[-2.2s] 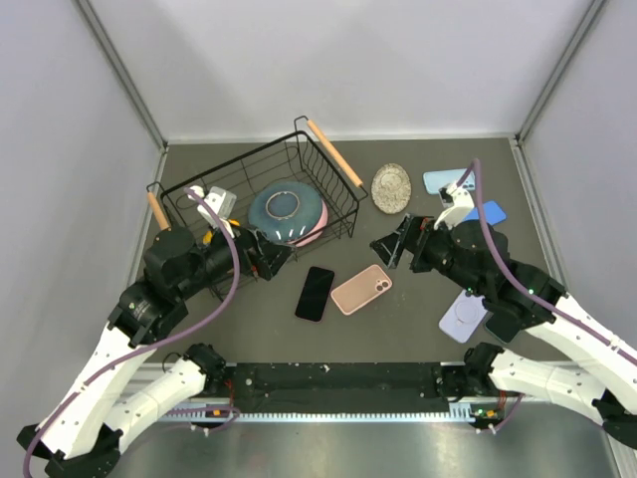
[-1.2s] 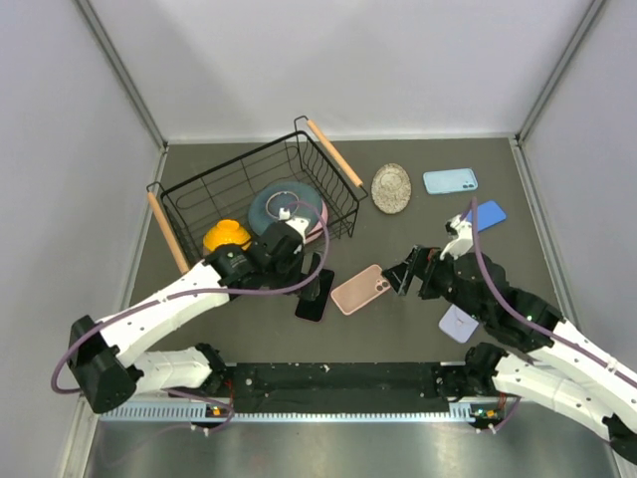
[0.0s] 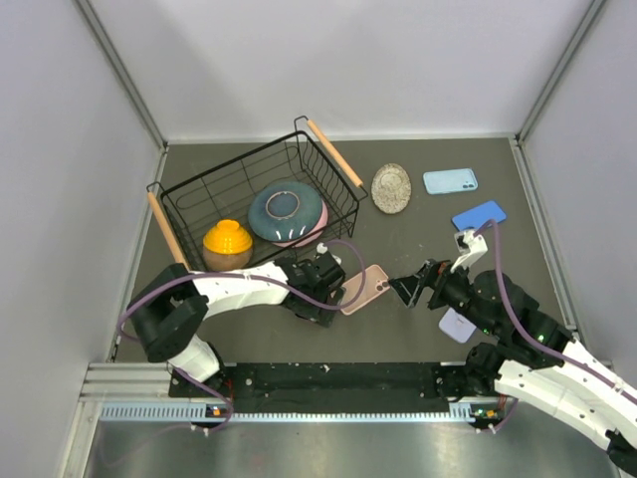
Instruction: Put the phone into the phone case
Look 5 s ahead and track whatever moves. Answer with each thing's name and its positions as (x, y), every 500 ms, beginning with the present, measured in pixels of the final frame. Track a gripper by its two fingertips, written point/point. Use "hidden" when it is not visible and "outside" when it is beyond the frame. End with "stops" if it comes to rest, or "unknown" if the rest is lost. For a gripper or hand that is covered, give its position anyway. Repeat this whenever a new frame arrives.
black-screened phone with purple edge: (315, 294) (315, 294) (317, 304) (322, 314) (326, 317) (330, 317) (344, 307) (389, 289) (415, 292) stops
pink phone case: (361, 290) (361, 290) (361, 290) (361, 290) (361, 290) (361, 290) (361, 290) (361, 290) (361, 290) (359, 292) (354, 303)
robot's left gripper: (295, 308)/(324, 322) (300, 308)/(326, 319) (299, 324)/(323, 331) (308, 334)/(330, 339) (313, 338)/(335, 342) (315, 336)/(336, 340) (317, 319)/(342, 328) (321, 279)/(347, 293) (330, 281)/(348, 292) (337, 294)/(340, 296) (329, 326)/(336, 327)
robot's right gripper: (389, 279)/(416, 273) (389, 278)/(416, 273) (381, 290)/(401, 297) (355, 305)/(366, 311) (330, 315)/(339, 319) (334, 321)/(335, 321) (351, 308)/(351, 308) (399, 297)/(400, 297) (421, 298)/(421, 298) stops

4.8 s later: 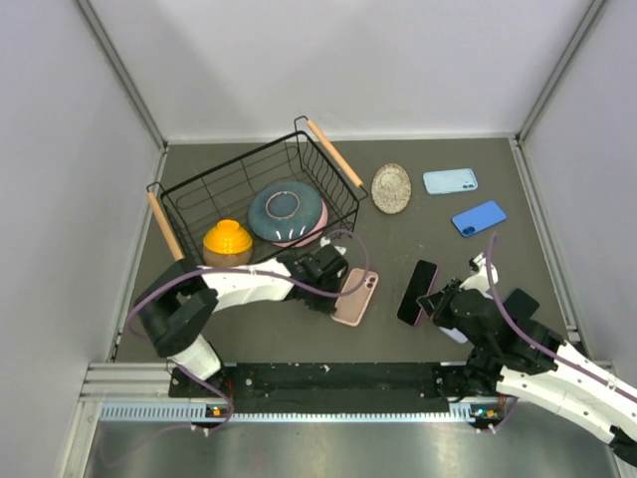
black-screened phone with purple edge: (418, 292) (400, 297) (378, 304) (367, 309) (357, 311) (352, 312) stops
pink phone case: (355, 297) (353, 309) (352, 309) (352, 310) (352, 315) stops
robot's left gripper: (333, 312)/(333, 312) (331, 315)/(339, 315) (325, 310)/(325, 310) (332, 325)/(332, 325) (330, 327)/(330, 327) (329, 311)/(329, 311) (331, 322)/(331, 322) (333, 327)/(333, 327) (333, 327)/(333, 327) (331, 328)/(331, 328) (332, 321)/(334, 321)
robot's right gripper: (422, 299)/(422, 299) (405, 299)/(405, 299) (380, 306)/(381, 306) (372, 312)/(372, 312) (364, 313)/(364, 313) (359, 315)/(360, 315) stops

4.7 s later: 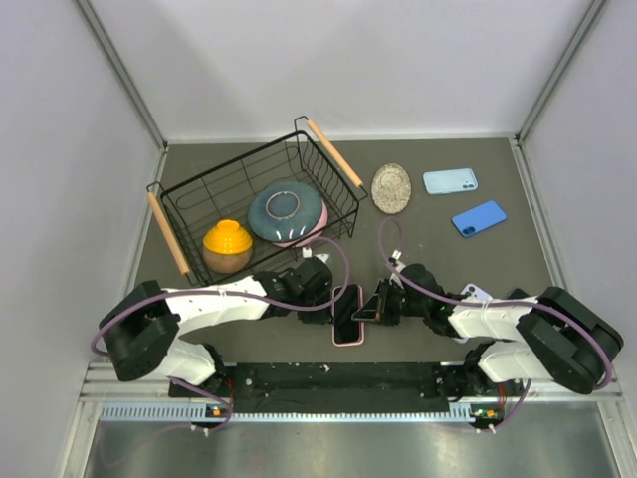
robot's left gripper: (332, 322)/(332, 322) (331, 324)/(333, 324) (333, 324)/(335, 324) (333, 324)/(337, 324) (326, 318)/(326, 318) (331, 321)/(331, 321) (334, 325)/(334, 325) (336, 326)/(336, 326) (336, 326)/(336, 326) (336, 326)/(336, 326) (318, 309)/(342, 310)
robot's right gripper: (355, 317)/(355, 317) (354, 317)/(356, 317) (357, 312)/(366, 316) (357, 313)/(372, 317) (351, 310)/(365, 314) (349, 310)/(363, 315) (349, 311)/(361, 318) (350, 312)/(358, 317) (357, 315)/(357, 316) (361, 318)/(362, 318) (363, 311)/(363, 311)

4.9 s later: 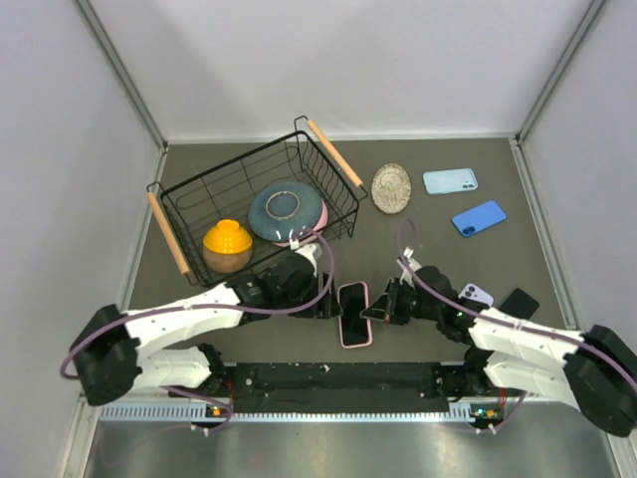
black-screened phone with purple edge: (354, 315) (354, 293) (354, 296) (355, 301) (356, 310) (354, 311) (348, 302) (342, 292) (339, 282) (338, 272) (338, 276)
pink phone case: (354, 315) (354, 293) (354, 296) (355, 301) (356, 310) (354, 311) (348, 302) (342, 292) (339, 282) (338, 272) (338, 276)
robot's left gripper: (318, 312)/(340, 313) (331, 305)/(349, 309) (349, 311)/(360, 315) (359, 313)/(360, 313) (359, 325)/(360, 326) (356, 323)/(357, 324) (350, 320)/(350, 321) (346, 311)/(347, 312) (341, 287)/(343, 287) stops
robot's right gripper: (363, 314)/(363, 314) (365, 294)/(365, 294) (364, 301)/(364, 301) (365, 300)/(365, 300) (363, 288)/(366, 284) (365, 282)/(365, 281) (363, 287)/(363, 286) (363, 299)/(361, 290) (360, 318)/(356, 309) (352, 313)/(349, 308) (350, 308)/(347, 305)

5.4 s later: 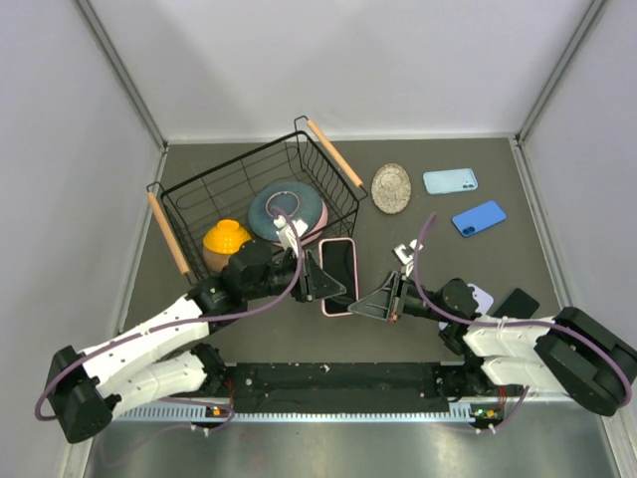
black-screened phone with purple edge: (338, 277) (345, 276) (350, 281) (353, 291) (354, 300) stops
pink phone case: (338, 277) (345, 276) (350, 281) (353, 291) (354, 300) (355, 303) stops
robot's left gripper: (343, 289)/(344, 289) (338, 289)/(346, 290) (323, 284)/(343, 289) (301, 274)/(325, 281) (300, 272)/(325, 279) (297, 270)/(322, 276) (285, 268)/(311, 279) (274, 265)/(300, 281) (266, 263)/(294, 277) (260, 259)/(290, 272) (259, 259)/(289, 272)
robot's right gripper: (348, 306)/(348, 306) (356, 305)/(355, 304) (363, 308)/(363, 308) (367, 316)/(367, 316) (362, 322)/(362, 322) (367, 324)/(371, 326) (382, 285)/(393, 292) (428, 212)/(448, 222) (446, 170)/(460, 183) (447, 182)/(456, 195) (450, 191)/(453, 194)

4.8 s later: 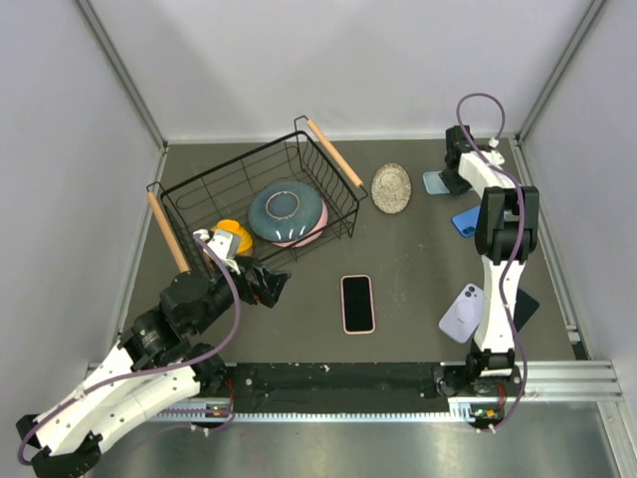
light blue phone case: (450, 181) (442, 185) (436, 213) (417, 272) (410, 288) stops
robot's right gripper: (449, 187)/(454, 195) (449, 196)/(449, 196) (451, 221)/(451, 221) (429, 282)/(429, 282) (422, 288)/(431, 290) (442, 269)/(475, 285) (479, 236)/(510, 256) (478, 198)/(498, 221) (474, 199)/(490, 222) (472, 205)/(487, 226) (472, 207)/(484, 224)

